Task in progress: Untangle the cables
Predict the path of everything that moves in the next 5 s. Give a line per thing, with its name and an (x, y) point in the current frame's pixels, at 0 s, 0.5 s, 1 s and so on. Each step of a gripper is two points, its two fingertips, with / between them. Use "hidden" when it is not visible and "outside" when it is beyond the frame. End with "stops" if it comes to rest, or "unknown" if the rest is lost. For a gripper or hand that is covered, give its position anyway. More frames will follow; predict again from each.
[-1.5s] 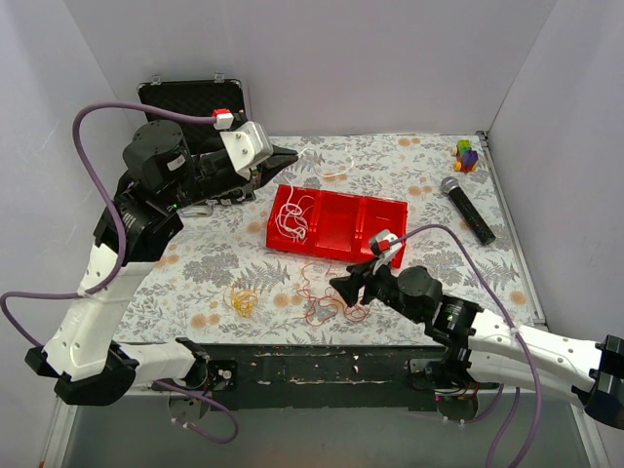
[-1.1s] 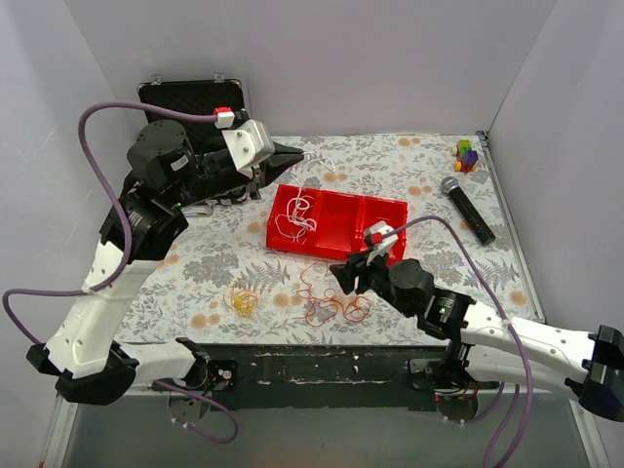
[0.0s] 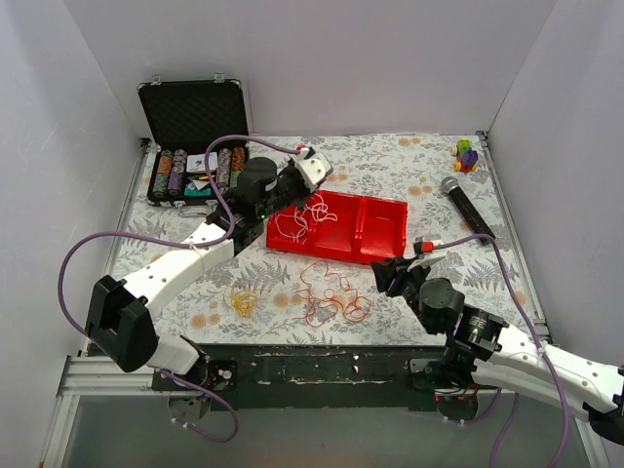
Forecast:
robot's left gripper: (324, 177)/(325, 178) (291, 160)/(292, 161) (293, 167)/(294, 168) (293, 185)/(294, 186) (309, 206)/(310, 208) (290, 214)/(300, 225) (272, 211)/(287, 240) (262, 280)/(267, 301) (262, 283)/(265, 298) (258, 286)/(259, 287) (271, 258)/(273, 264)
robot's right gripper: (372, 262)/(384, 259) (369, 265)/(381, 262) (367, 265)/(379, 262) (368, 264)/(380, 261) (368, 266)/(380, 263) (367, 266)/(379, 263) (361, 269)/(374, 265) stops

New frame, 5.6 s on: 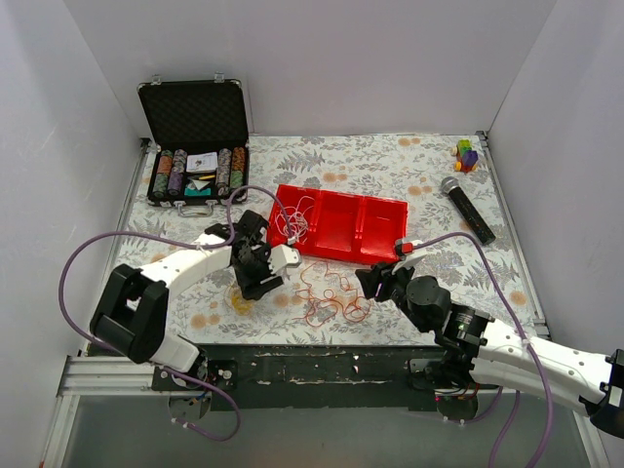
yellow cable: (241, 300) (237, 297) (253, 279) (289, 243) (292, 246) (301, 243) (307, 241) (313, 240) (295, 206) (268, 160) (250, 170)
robot's left gripper: (254, 280)/(259, 299) (252, 289)/(252, 291) (274, 264)/(274, 265) (304, 225)/(305, 226) (309, 227)/(309, 229) (314, 223)/(314, 224) (321, 216)/(321, 218) (320, 209)/(320, 210) (268, 91)/(270, 93) outside outside
robot's right gripper: (357, 270)/(371, 265) (358, 268)/(373, 263) (359, 267)/(373, 263) (343, 267)/(361, 258) (310, 265)/(328, 249) (300, 266)/(316, 245) (298, 259)/(303, 252) (325, 265)/(325, 265) (347, 282)/(347, 282) (373, 286)/(373, 286) (399, 293)/(399, 293)

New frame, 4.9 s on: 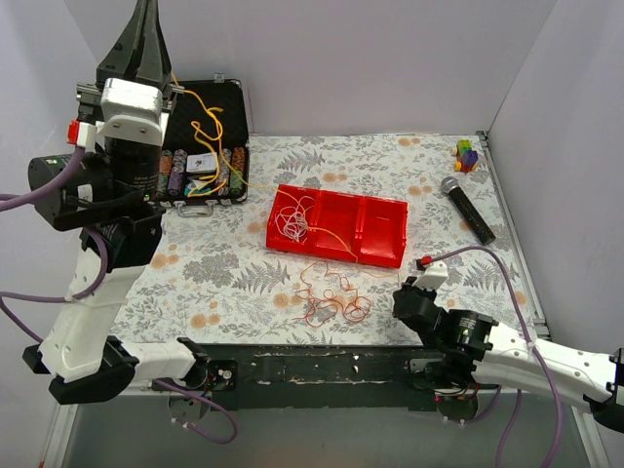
yellow cable: (238, 168) (287, 187) (294, 227) (294, 230) (298, 233) (297, 234) (308, 228) (296, 223) (324, 235) (337, 241) (343, 244)
robot's left gripper: outside (261, 69)/(263, 71) (311, 132)/(312, 134) (312, 139)/(313, 141) (306, 133)/(307, 135) (304, 132)/(305, 134) (285, 91)/(286, 94) (268, 51)/(271, 52) (320, 127)/(322, 129) (351, 161)/(352, 162) (345, 178)/(349, 184)
robot's right gripper: (395, 293)/(395, 293) (383, 271)/(393, 271) (340, 247)/(359, 235) (299, 242)/(319, 224) (295, 235)/(312, 221) (299, 230)/(305, 225) (329, 261)/(329, 261) (348, 262)/(348, 262) (350, 231)/(350, 231) (356, 215)/(356, 215) (360, 211)/(360, 211)

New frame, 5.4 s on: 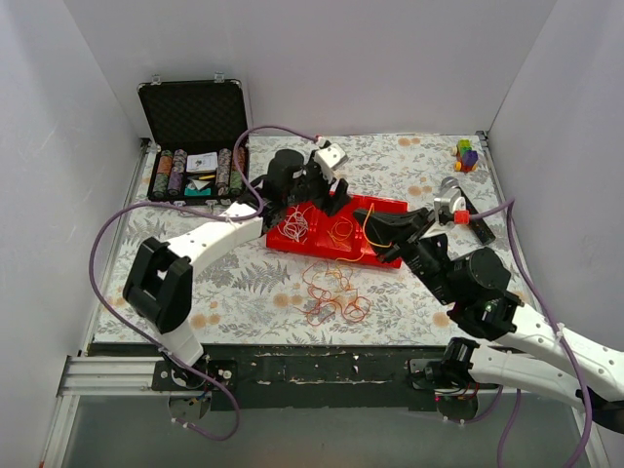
yellow cable: (347, 246) (345, 244) (345, 241) (345, 239) (345, 233) (356, 205) (350, 205) (345, 211) (340, 218) (341, 222) (340, 228)
robot's left gripper: (336, 180)/(351, 198) (311, 179)/(322, 216) (334, 240)/(332, 273) (341, 261)/(340, 266) (349, 218)/(349, 220) (342, 172)/(342, 174) (345, 172)/(346, 174) (353, 172)/(354, 173) (341, 181)/(341, 182) (341, 195)/(342, 196) (328, 210)/(329, 211)
robot's right gripper: (355, 210)/(355, 210) (348, 208)/(348, 208) (348, 202)/(348, 202) (347, 201)/(347, 201) (341, 212)/(360, 201) (325, 265)/(346, 254) (345, 272)/(365, 265) (369, 273)/(389, 270) (377, 269)/(397, 267) stops

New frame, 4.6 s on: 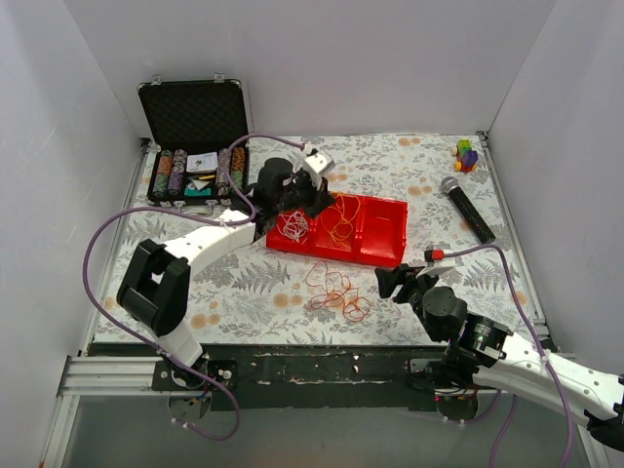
orange cable: (338, 294) (338, 294) (338, 294) (338, 294) (338, 294) (341, 296) (341, 296) (342, 293) (340, 278) (331, 216) (339, 238)
robot's left gripper: (336, 200)/(337, 201) (333, 215)/(333, 216) (338, 216)/(348, 233) (326, 218)/(335, 249) (317, 276)/(309, 304) (333, 290)/(327, 301) (332, 290)/(332, 291) (337, 270)/(336, 272) (347, 199)/(347, 201) (303, 88)/(305, 90) outside
robot's right gripper: (377, 269)/(398, 267) (377, 268)/(398, 266) (377, 265)/(399, 264) (376, 266)/(398, 265) (374, 269)/(396, 267) (372, 271)/(394, 268) (363, 280)/(385, 277) (353, 300)/(374, 295) (358, 300)/(360, 299) (363, 301)/(363, 301) (377, 304)/(377, 304)

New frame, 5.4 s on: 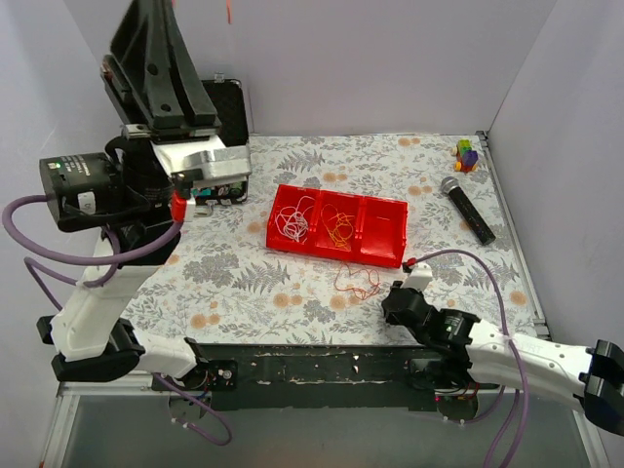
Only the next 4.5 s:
orange cable: (346, 257) (349, 227) (363, 235) (373, 239) (372, 251) (369, 260) (367, 265) stops
robot's left gripper: outside (326, 82)/(328, 83) (386, 102)/(387, 103) (404, 109)/(405, 110) (388, 163)/(389, 164) (382, 180)/(383, 182) (351, 193)/(352, 195) (353, 197)/(354, 199) (389, 196)/(389, 198) (388, 219)/(388, 220)
robot's right gripper: (383, 302)/(385, 302) (382, 273)/(387, 273) (393, 270)/(399, 271) (400, 269)/(406, 270) (411, 269)/(416, 270) (416, 271)/(421, 272) stops

